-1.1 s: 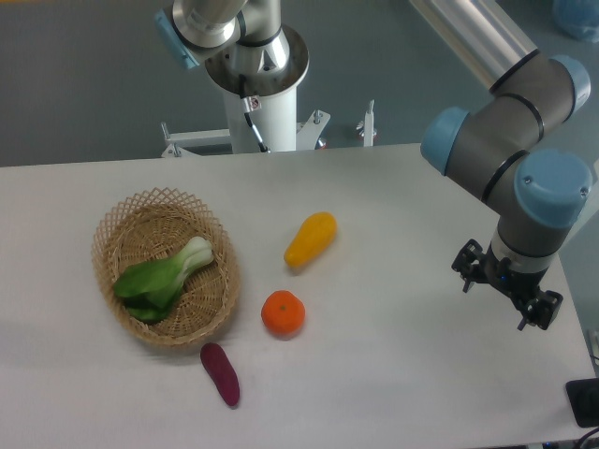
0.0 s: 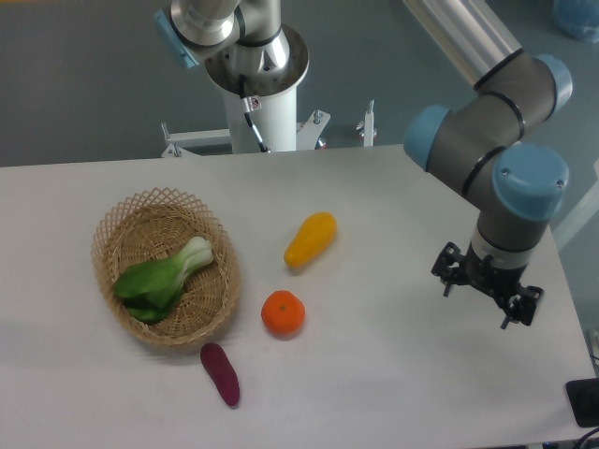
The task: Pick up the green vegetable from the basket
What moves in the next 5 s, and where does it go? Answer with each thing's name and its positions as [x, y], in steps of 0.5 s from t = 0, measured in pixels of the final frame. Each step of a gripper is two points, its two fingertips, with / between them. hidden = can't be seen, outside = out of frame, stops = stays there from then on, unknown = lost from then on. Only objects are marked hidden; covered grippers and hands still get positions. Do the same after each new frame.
green bok choy: [160, 281] [160, 281] [160, 281] [160, 281] [160, 281] [160, 281] [159, 282] [167, 291] [212, 308] [293, 326] [375, 343]
gripper: [495, 320]/[443, 291] [397, 303]/[349, 275] [292, 298]/[250, 267] [216, 288]/[179, 256] [202, 274]/[166, 244] [199, 272]/[163, 244] [191, 268]/[172, 252] [181, 263]/[181, 263] [218, 276]/[218, 276] [307, 290]/[306, 290] [390, 310]/[388, 309]

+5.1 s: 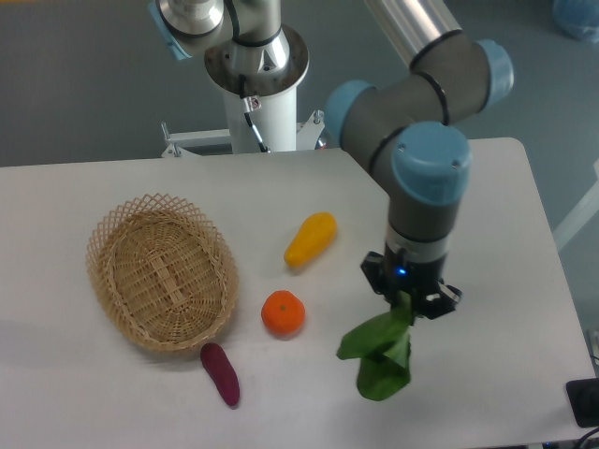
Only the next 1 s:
green bok choy: [384, 345] [416, 351] [430, 352]
gripper: [396, 314]/[394, 312] [431, 319]/[428, 318] [447, 319]/[444, 317]

